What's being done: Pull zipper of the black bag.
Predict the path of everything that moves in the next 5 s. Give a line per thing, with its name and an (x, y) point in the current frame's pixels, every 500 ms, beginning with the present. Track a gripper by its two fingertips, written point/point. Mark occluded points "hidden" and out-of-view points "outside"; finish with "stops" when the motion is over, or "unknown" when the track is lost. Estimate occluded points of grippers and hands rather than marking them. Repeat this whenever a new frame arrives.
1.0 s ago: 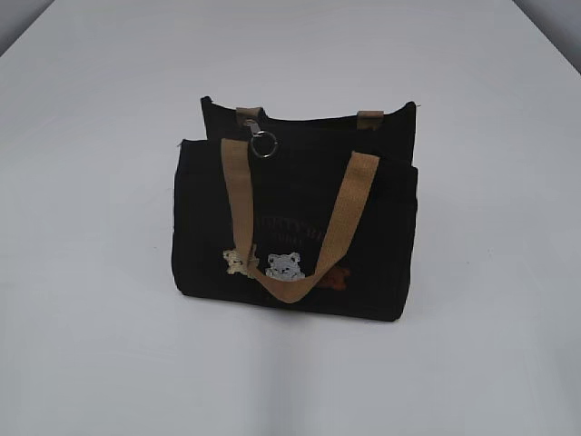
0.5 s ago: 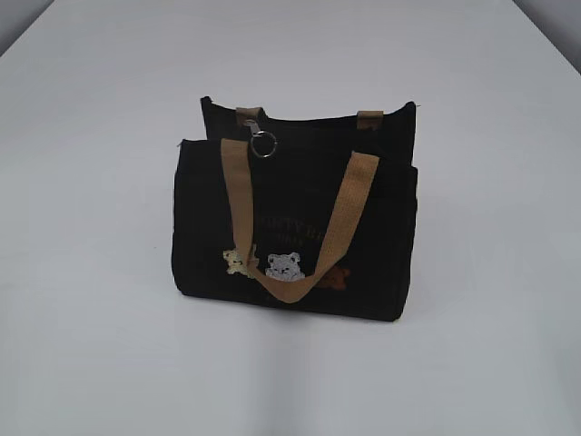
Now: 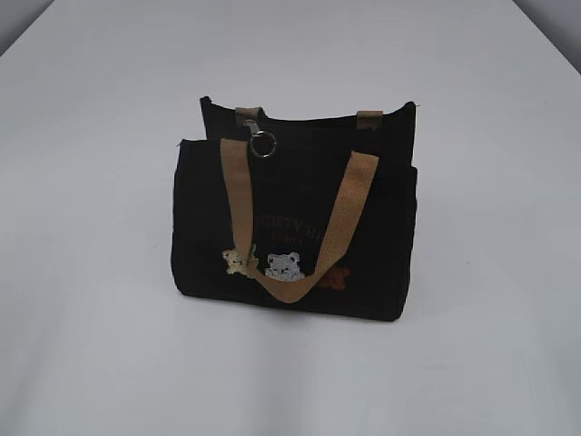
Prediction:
black bag with tan handles: (295, 212) (295, 212) (304, 216) (333, 230) (319, 227) (298, 220) (291, 217) stops
robot's left gripper: outside (104, 148)/(126, 181) (204, 171)/(220, 200) (268, 232)/(270, 237) (225, 209)/(228, 213) (214, 202)/(216, 206) (214, 202)/(216, 206) (215, 202)/(217, 206) (213, 201)/(216, 206) (98, 213)/(120, 219) outside
robot's right gripper: outside outside outside (535, 233)/(558, 205) (293, 149)/(309, 120) (259, 154)/(273, 123) (265, 149)/(265, 148) (323, 135)/(323, 135) (414, 144)/(431, 142) (502, 190)/(544, 184) outside

